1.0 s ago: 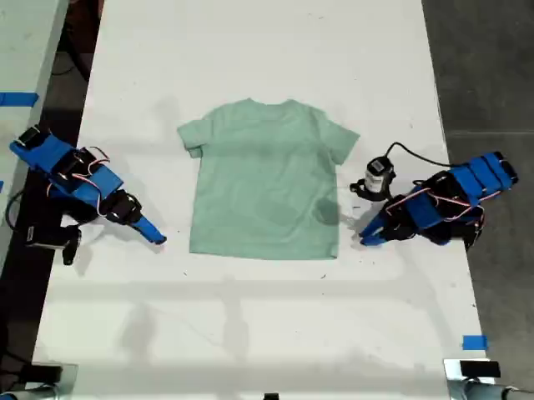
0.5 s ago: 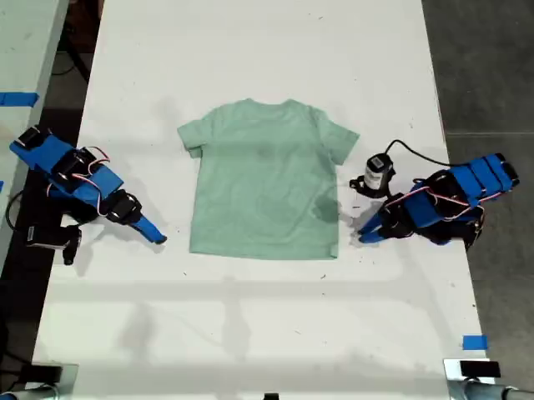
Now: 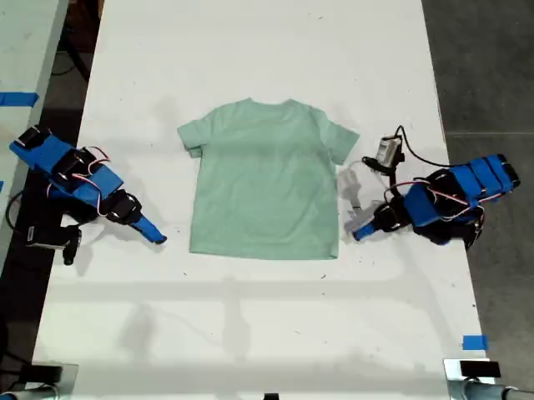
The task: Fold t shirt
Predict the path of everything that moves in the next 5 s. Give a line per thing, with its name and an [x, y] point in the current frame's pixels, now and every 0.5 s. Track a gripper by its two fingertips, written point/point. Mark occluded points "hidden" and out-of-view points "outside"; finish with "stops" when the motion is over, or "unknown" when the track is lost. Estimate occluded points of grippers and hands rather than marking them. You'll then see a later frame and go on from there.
robot's left gripper: [158, 242]/[160, 242] [166, 233]/[180, 229] [165, 235]/[176, 232] [165, 236]/[175, 233] [164, 237]/[174, 233] [164, 237]/[174, 233] [162, 239]/[173, 236] [162, 239]/[172, 237] [164, 237]/[174, 234] [173, 224]/[181, 224] [175, 221]/[182, 220]
robot's right gripper: [359, 235]/[357, 236] [355, 177]/[348, 176] [366, 145]/[348, 138] [349, 139]/[336, 134] [340, 124]/[339, 123] [296, 121]/[295, 121] [263, 143]/[252, 145] [284, 122]/[270, 121] [364, 164]/[352, 162] [361, 203]/[352, 203] [360, 207]/[354, 207]

